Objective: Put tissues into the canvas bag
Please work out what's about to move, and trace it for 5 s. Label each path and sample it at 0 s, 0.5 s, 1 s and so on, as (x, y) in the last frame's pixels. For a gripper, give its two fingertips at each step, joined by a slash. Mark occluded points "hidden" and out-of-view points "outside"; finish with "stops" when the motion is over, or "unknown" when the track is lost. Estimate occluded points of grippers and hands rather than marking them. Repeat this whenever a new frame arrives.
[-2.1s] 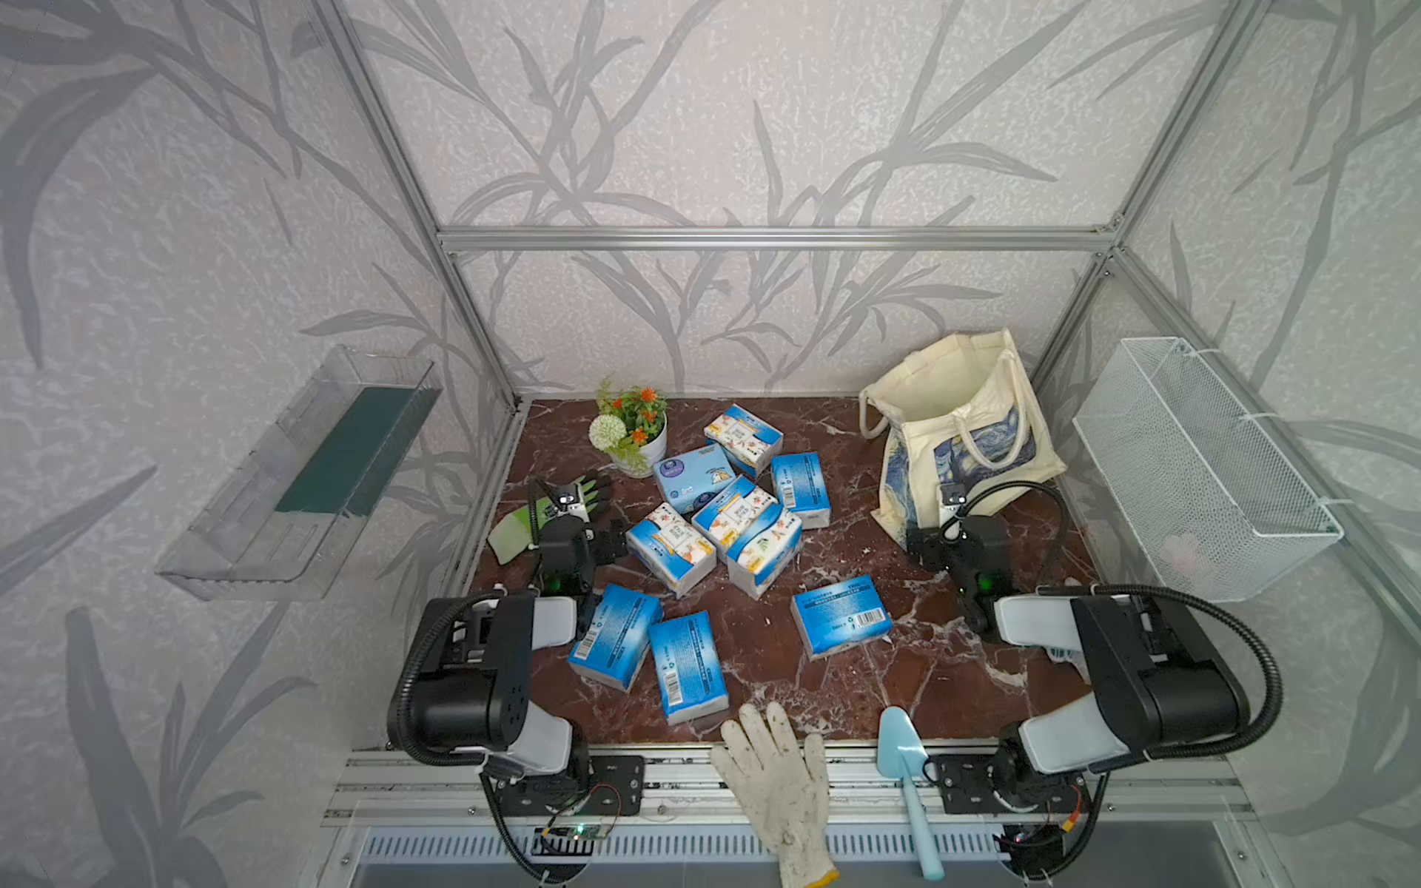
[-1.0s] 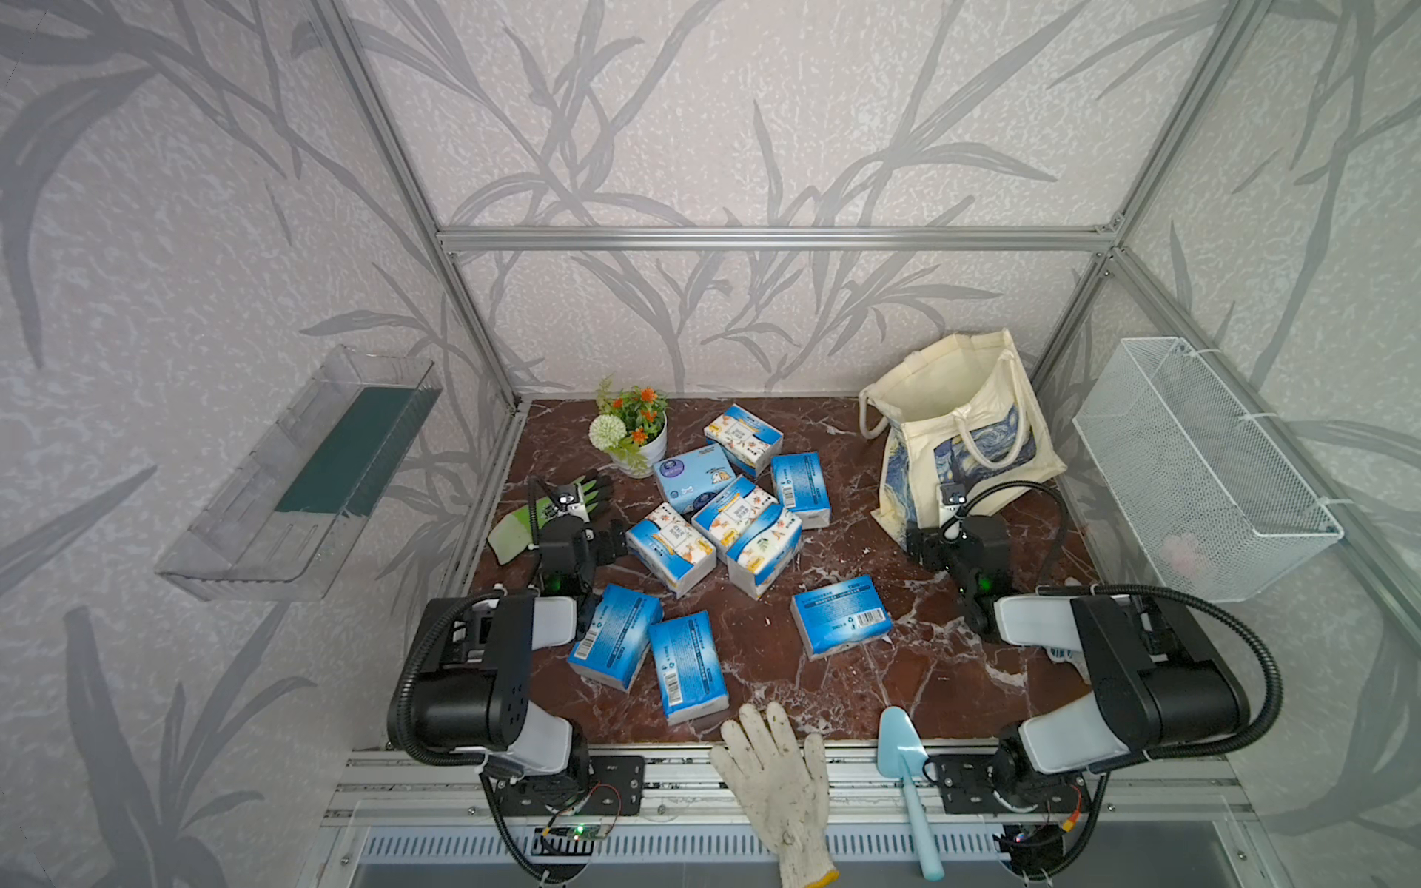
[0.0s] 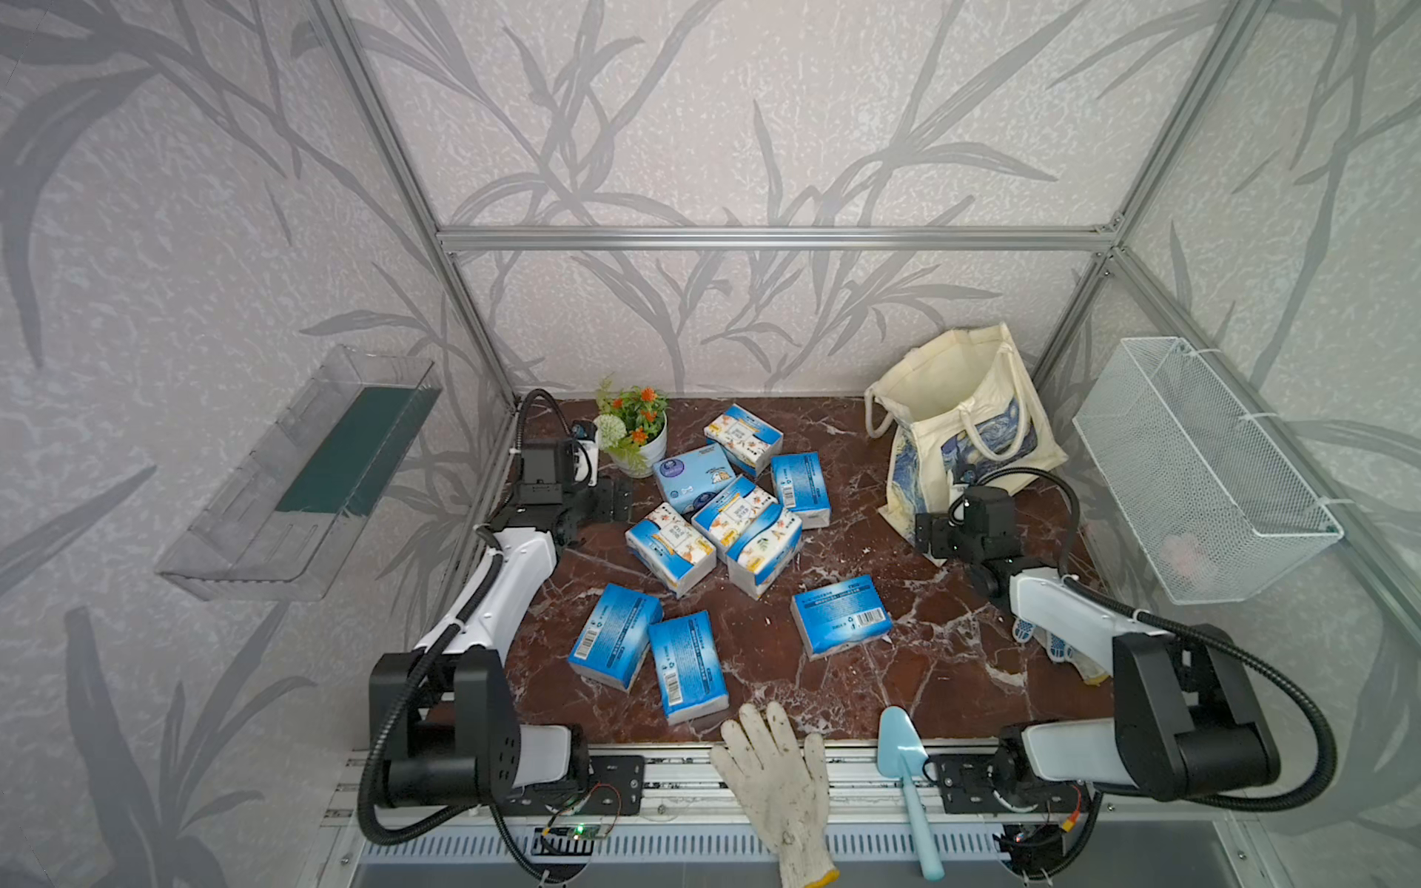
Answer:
cream canvas bag with blue print: (964, 437) (964, 437) (964, 437) (964, 437) (964, 437) (964, 437) (962, 441) (949, 449) (915, 452) (907, 448) (901, 445)
robot's left gripper: (576, 485)/(630, 490) (676, 458)/(725, 483) (783, 389)/(833, 404) (822, 400)/(871, 398) (822, 411)/(871, 406) (784, 401)/(834, 394) (785, 412)/(835, 408) (784, 412)/(834, 409) (787, 427)/(835, 419) (801, 451)/(831, 440) (828, 448)/(829, 448)
robot's right gripper: (922, 519)/(976, 519) (943, 534)/(1002, 539) (963, 559)/(1022, 574) (959, 554)/(1015, 572) (963, 448)/(1015, 478) (949, 392)/(1007, 424) (968, 418)/(1012, 439) (977, 445)/(985, 448) (951, 442)/(956, 443) stops

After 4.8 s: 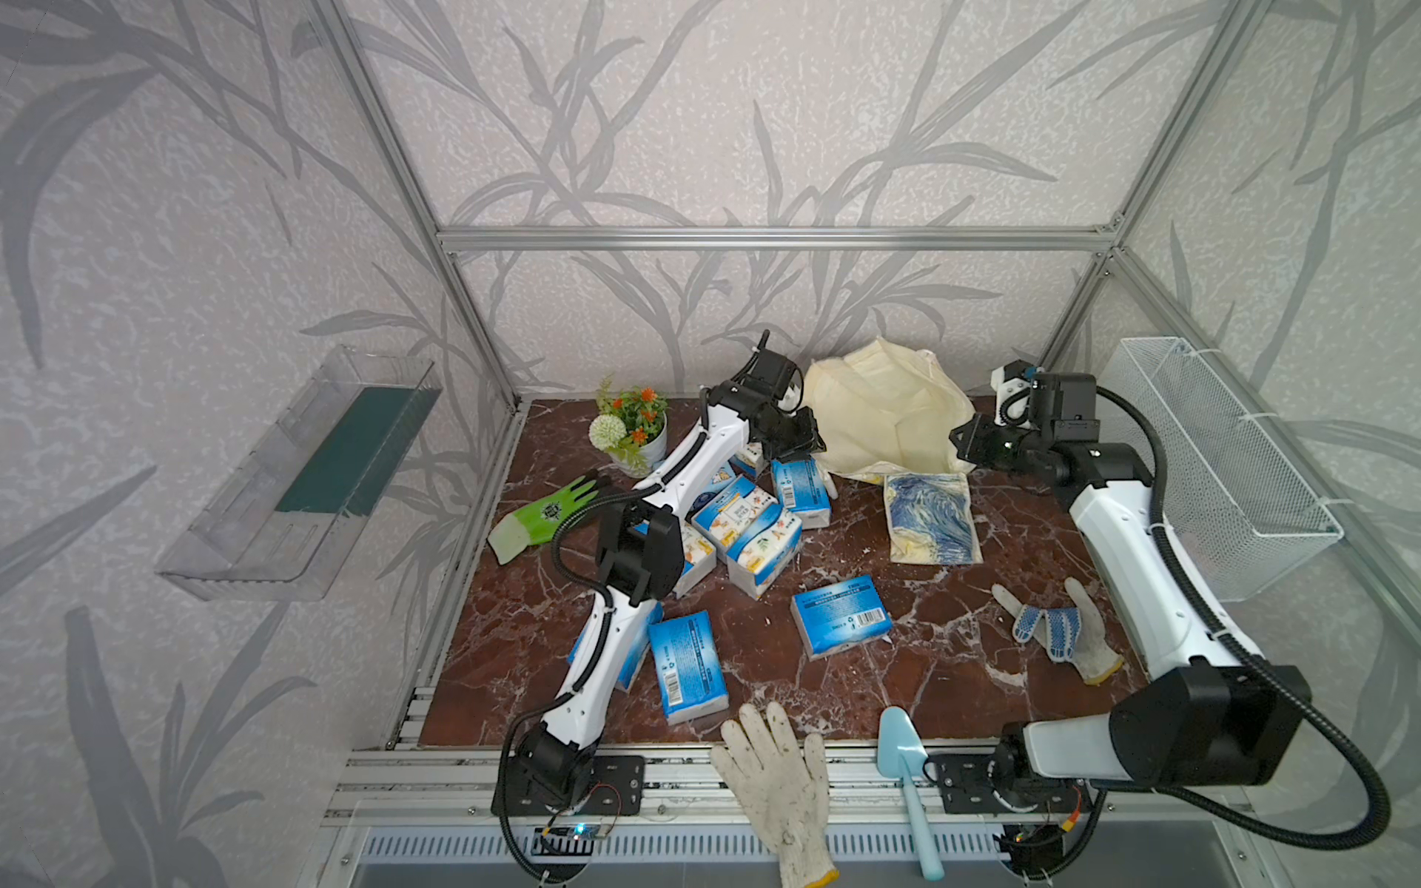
robot's left gripper: (812, 454)/(827, 448) (836, 441)/(837, 441) stops
robot's right gripper: (950, 435)/(955, 436) (936, 430)/(976, 444) (982, 426)/(1040, 448) (866, 567)/(926, 578) (861, 607)/(913, 648) (838, 593)/(878, 641) (845, 585)/(878, 638) (847, 583)/(879, 635) (846, 575)/(875, 628) (846, 583)/(872, 624) (861, 589)/(883, 618)

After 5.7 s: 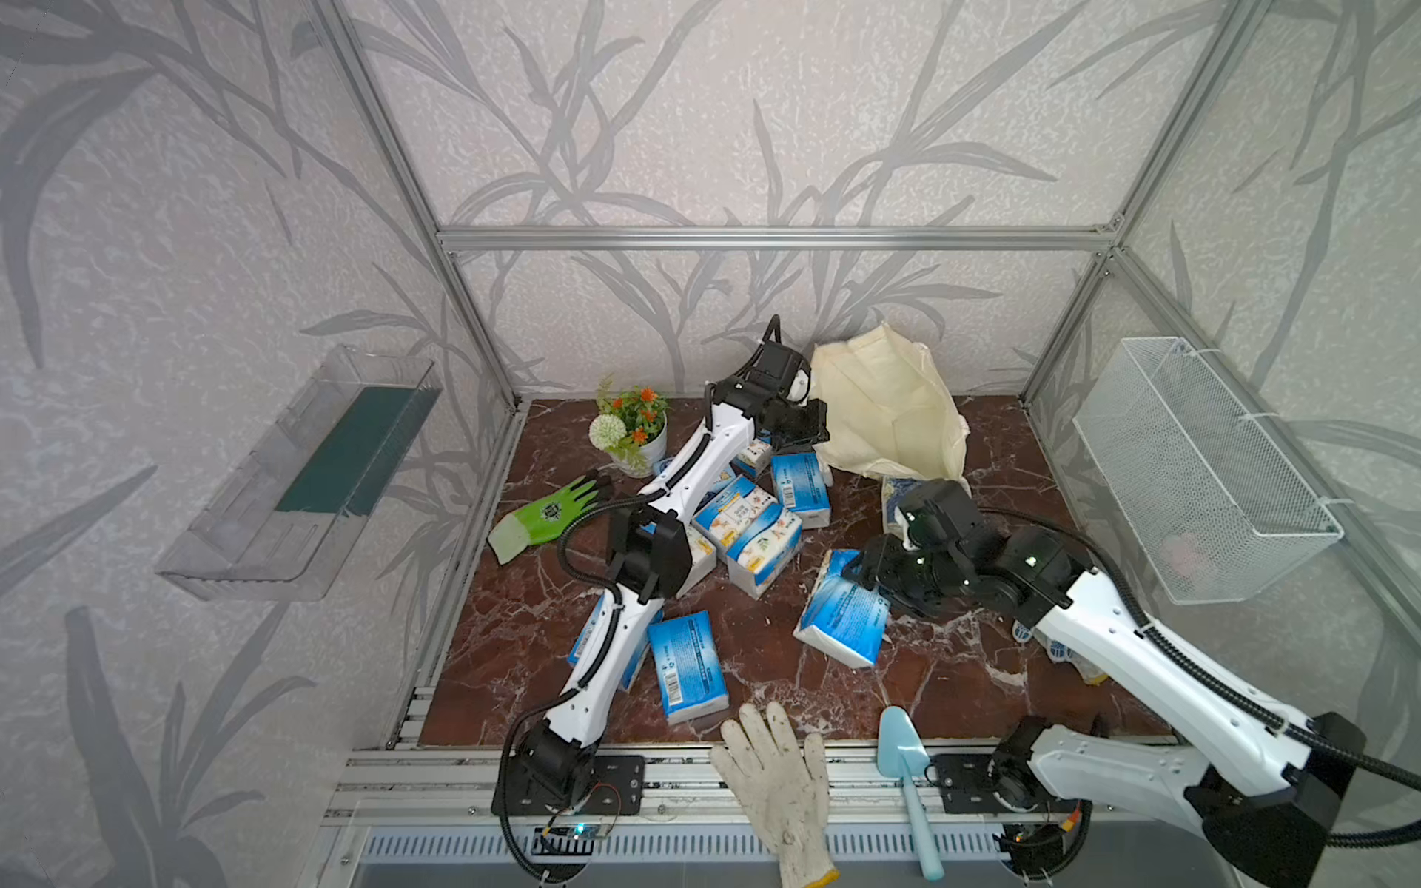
blue tissue pack: (844, 606) (843, 503) (863, 424) (882, 413) (899, 432) (915, 451) stops
robot's left gripper: (829, 437)/(830, 437) (828, 438)/(830, 438) (831, 439)/(832, 438) (833, 437)/(834, 436) (835, 434)/(836, 434) (835, 431)/(836, 431) (835, 431)/(836, 431) (834, 432)/(835, 432) (832, 435)/(833, 435) (813, 417)/(847, 417) (748, 430)/(795, 455)
robot's right gripper: (846, 573)/(873, 591) (840, 469)/(864, 485) (860, 383)/(885, 399) (873, 371)/(903, 379) (860, 398)/(899, 396) (854, 412)/(903, 407) (893, 356)/(951, 353) (963, 408)/(1011, 413) (981, 414)/(986, 415) stops

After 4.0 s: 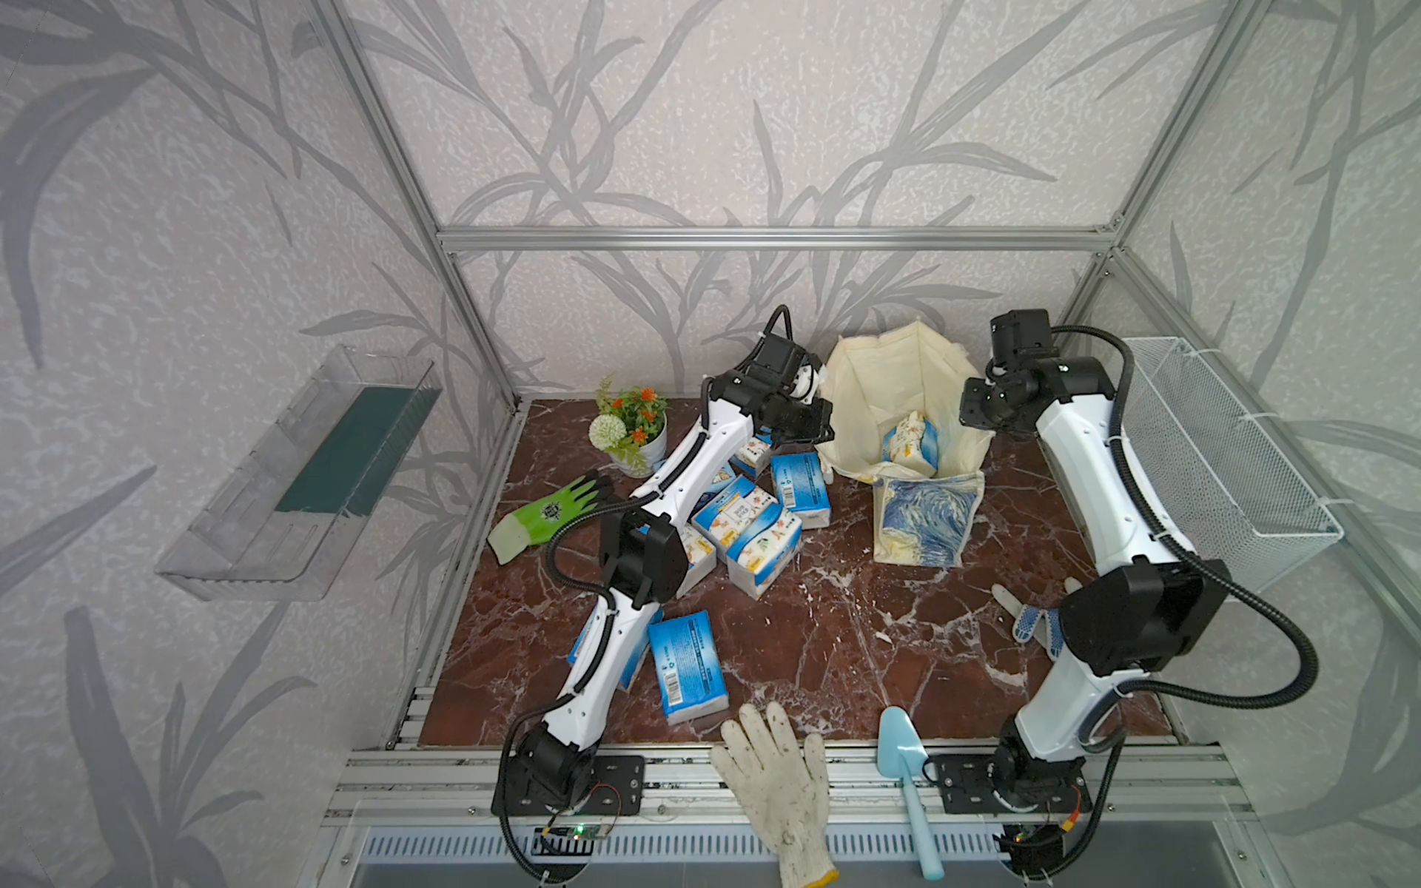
blue and white tissue pack: (764, 553) (764, 553) (764, 553) (764, 553) (764, 554) (764, 555) (768, 558) (771, 560) (773, 562) (775, 534) (817, 426)
robot's left gripper: (832, 435)/(833, 435) (813, 417)/(847, 417) (748, 430)/(795, 455) (711, 521)/(753, 553) (735, 513)/(773, 550) (739, 526)/(772, 559) (746, 540)/(775, 570) (751, 550)/(781, 581) (759, 563)/(773, 578) (750, 545)/(764, 564) (793, 428)/(811, 448)

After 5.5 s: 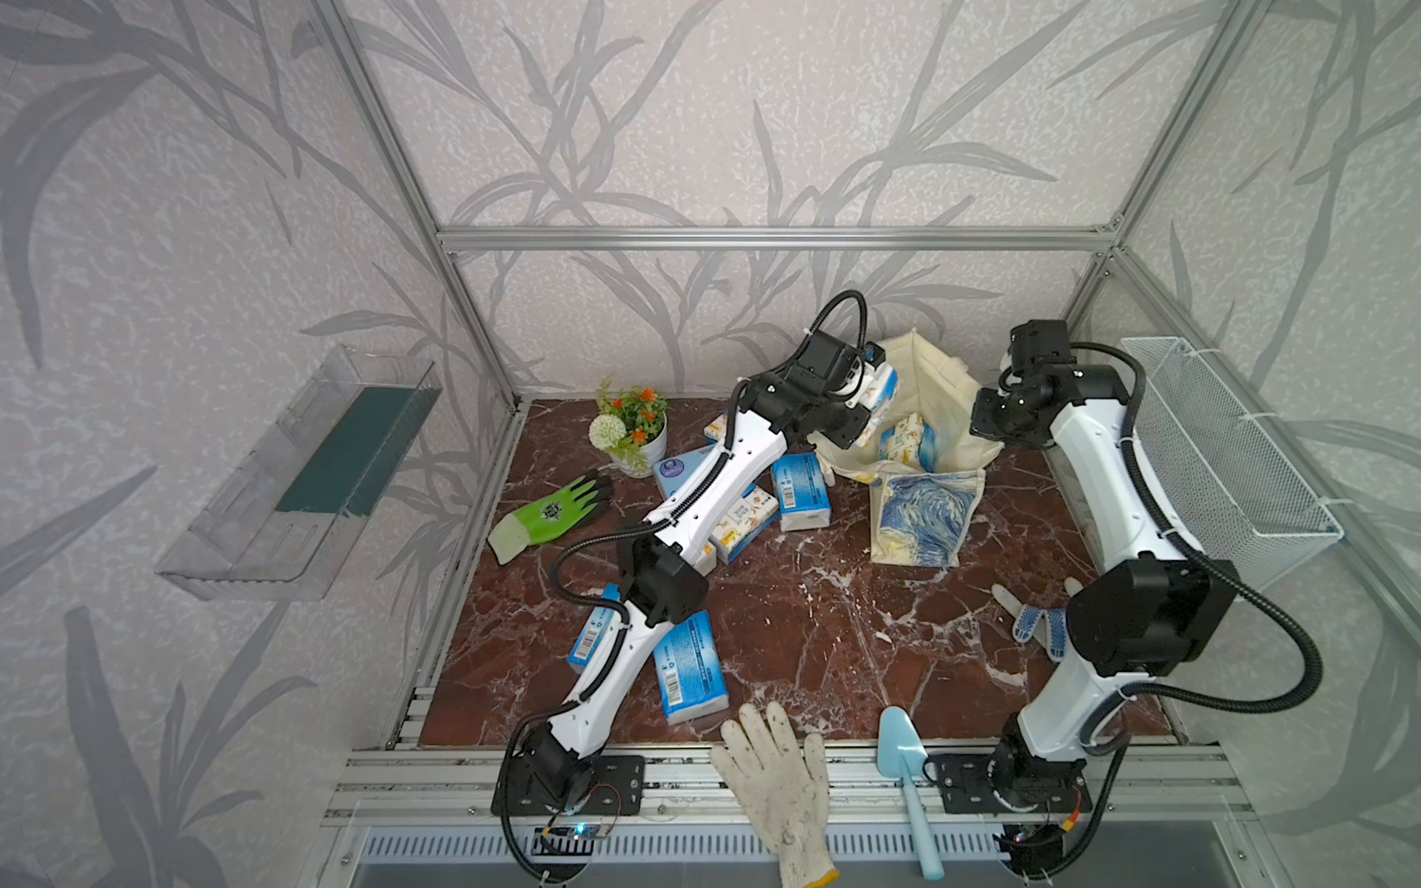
blue tissue pack: (688, 668) (688, 668) (688, 668) (688, 668) (688, 668) (688, 668) (695, 664) (702, 660) (715, 646) (726, 632) (724, 630)
robot's left gripper: (848, 411)/(866, 424) (866, 417)/(888, 432) (863, 405)/(905, 433) (827, 391)/(870, 427) (685, 520)/(713, 570) (656, 602)/(647, 670) (683, 637)/(652, 698) (710, 633)/(676, 690) (732, 609)/(698, 662) (740, 596)/(711, 650) (740, 592)/(718, 647)

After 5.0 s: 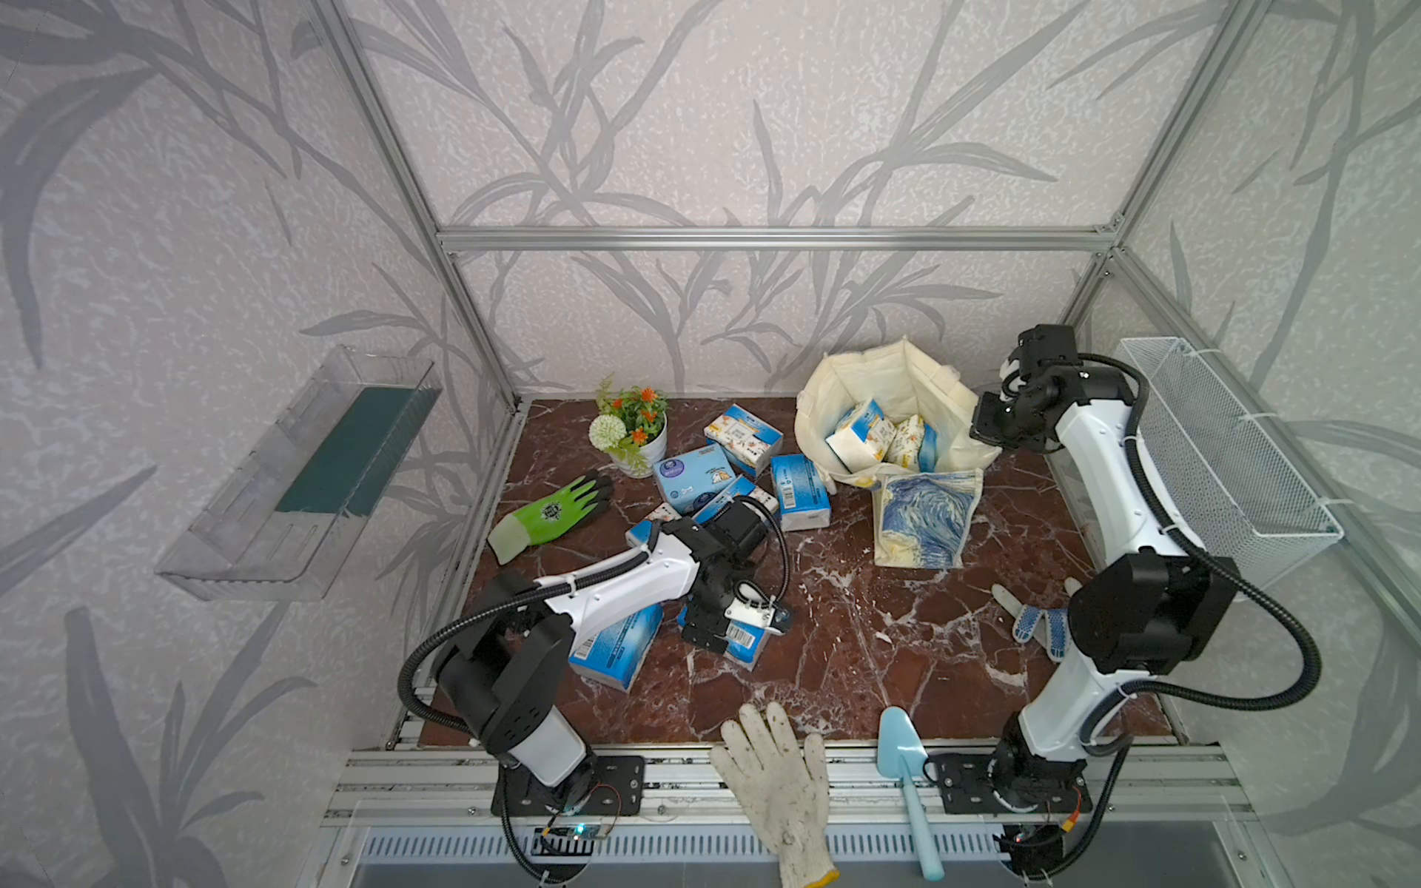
blue tissue pack: (724, 630) (726, 628) (744, 604) (817, 480) (870, 404) (873, 428) (888, 443) (895, 448) stops
robot's left gripper: (740, 592)/(718, 647) (739, 605)/(724, 646) (751, 589)/(748, 614) (813, 453)/(824, 477) (850, 395)/(868, 415) (855, 403)/(887, 429) (857, 389)/(902, 421) (773, 353)/(822, 366) (768, 427)/(805, 431) (792, 449)/(808, 448) (823, 424)/(824, 424)

